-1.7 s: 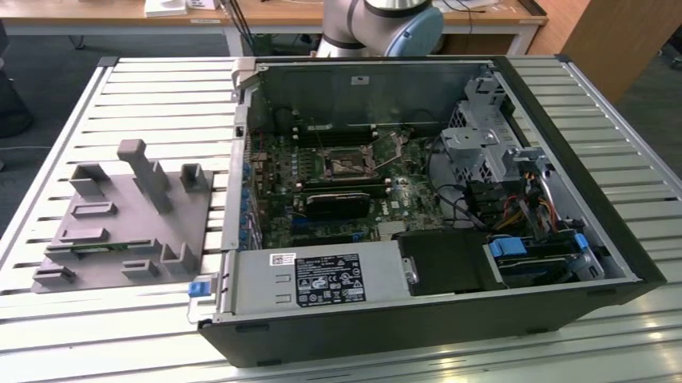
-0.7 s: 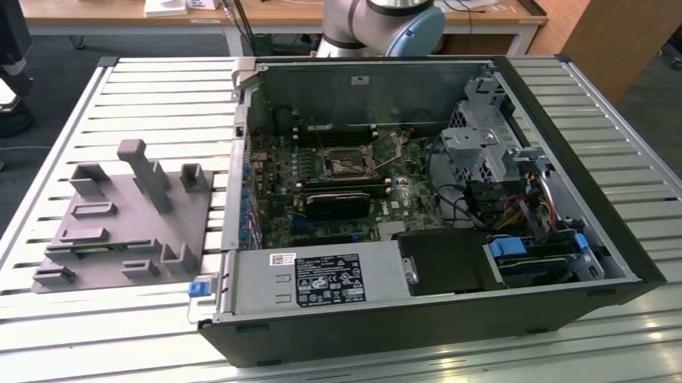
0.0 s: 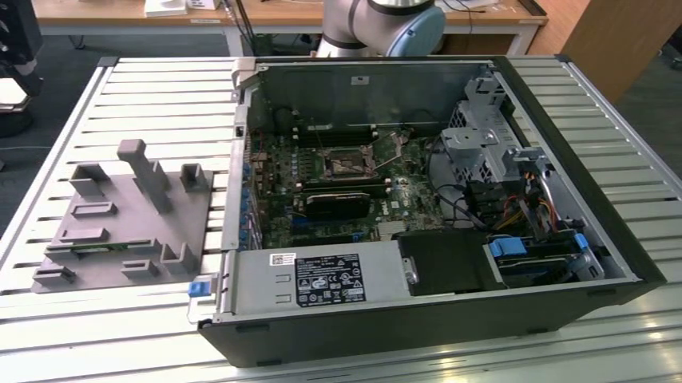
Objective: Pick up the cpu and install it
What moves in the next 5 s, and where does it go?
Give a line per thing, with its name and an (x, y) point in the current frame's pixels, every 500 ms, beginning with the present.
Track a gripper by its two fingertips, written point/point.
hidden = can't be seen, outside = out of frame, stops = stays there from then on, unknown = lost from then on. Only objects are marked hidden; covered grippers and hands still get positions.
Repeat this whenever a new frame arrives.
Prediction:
square silver CPU: (6, 95) (13, 95) (19, 94) (26, 94) (31, 94) (36, 94) (40, 94) (44, 93) (49, 93) (53, 93) (58, 93)
gripper: (47, 131)/(2, 133) (55, 130)/(10, 132) (63, 130)/(18, 132) (68, 129)/(24, 131) (74, 129)/(29, 131) (78, 128)/(34, 130) (82, 128)/(38, 130) (85, 128)/(41, 130) (89, 128)/(45, 130) (93, 127)/(49, 129) (97, 127)/(53, 129)

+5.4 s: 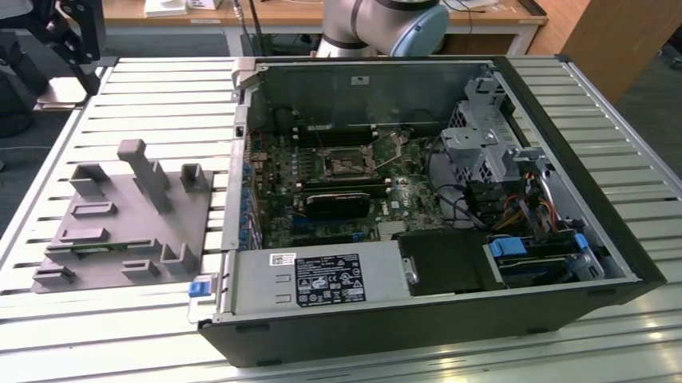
square silver CPU: (63, 93) (67, 93) (71, 92) (75, 91) (78, 91) (81, 91) (85, 91) (89, 91) (93, 91) (97, 91) (100, 90)
gripper: (101, 127)/(57, 129) (105, 127)/(62, 128) (109, 126)/(65, 128) (112, 126)/(69, 128) (115, 126)/(72, 128) (118, 126)/(75, 127) (122, 125)/(79, 127) (125, 125)/(82, 127) (127, 125)/(84, 127) (130, 125)/(87, 126) (135, 124)/(92, 126)

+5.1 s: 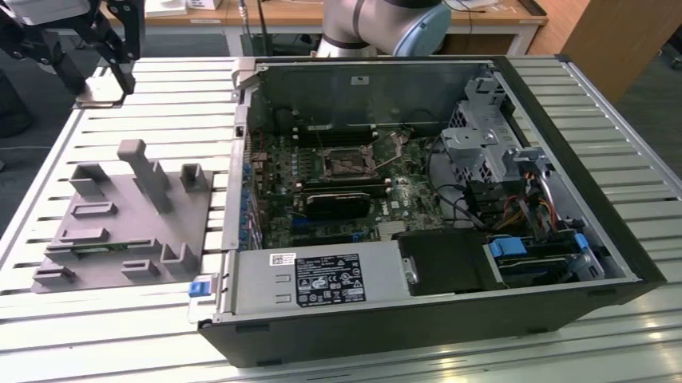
square silver CPU: (101, 90) (107, 90) (113, 90) (118, 90) (122, 90) (126, 90) (130, 90) (135, 89) (139, 89) (144, 89) (149, 89)
gripper: (135, 124)/(93, 126) (140, 124)/(98, 126) (145, 124)/(103, 125) (150, 123)/(108, 125) (154, 123)/(112, 125) (158, 123)/(116, 124) (162, 122)/(120, 124) (166, 122)/(124, 124) (170, 122)/(128, 124) (173, 122)/(132, 123) (178, 121)/(137, 123)

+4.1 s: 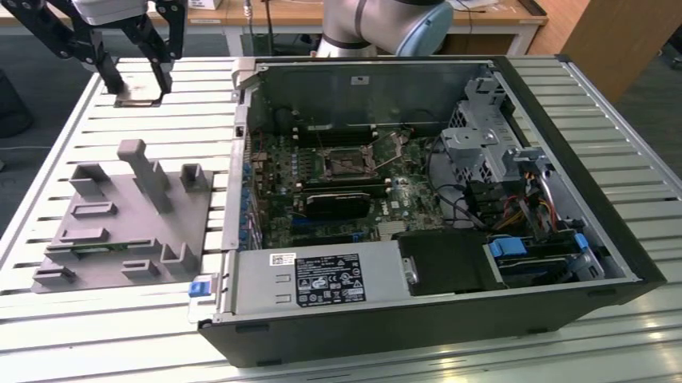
square silver CPU: (140, 89) (145, 89) (150, 89) (156, 89) (161, 89) (167, 89) (173, 88) (181, 88) (191, 88) (201, 88) (210, 87)
gripper: (170, 122)/(128, 124) (174, 122)/(133, 123) (179, 121)/(138, 123) (185, 121)/(143, 122) (191, 120)/(150, 122) (197, 120)/(156, 121) (202, 119)/(161, 121) (210, 119)/(169, 120) (218, 118)/(178, 120) (227, 117)/(187, 119) (237, 117)/(197, 118)

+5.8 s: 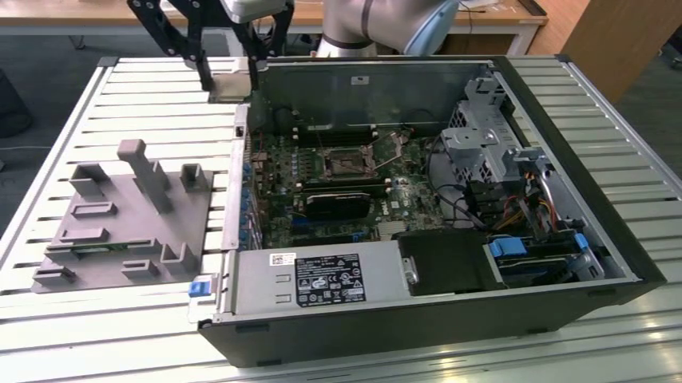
square silver CPU: (231, 86) (249, 85) (266, 83) (280, 80) (294, 78) (308, 75) (321, 73) (336, 71) (350, 70) (364, 70) (368, 70)
gripper: (253, 115)/(213, 117) (268, 114)/(229, 115) (287, 112)/(248, 113) (303, 110)/(266, 112) (315, 106)/(278, 108) (323, 100)/(287, 101) (336, 96)/(300, 97) (348, 94)/(313, 95) (361, 93)/(327, 94) (376, 92)/(342, 93) (385, 91)/(351, 92)

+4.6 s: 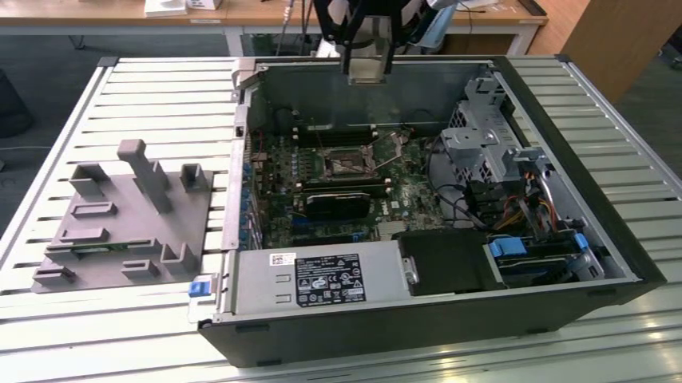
gripper: (378, 91)/(344, 93) (386, 91)/(352, 92) (387, 91)/(353, 92) (388, 92)/(354, 92) (389, 93)/(355, 91) stops

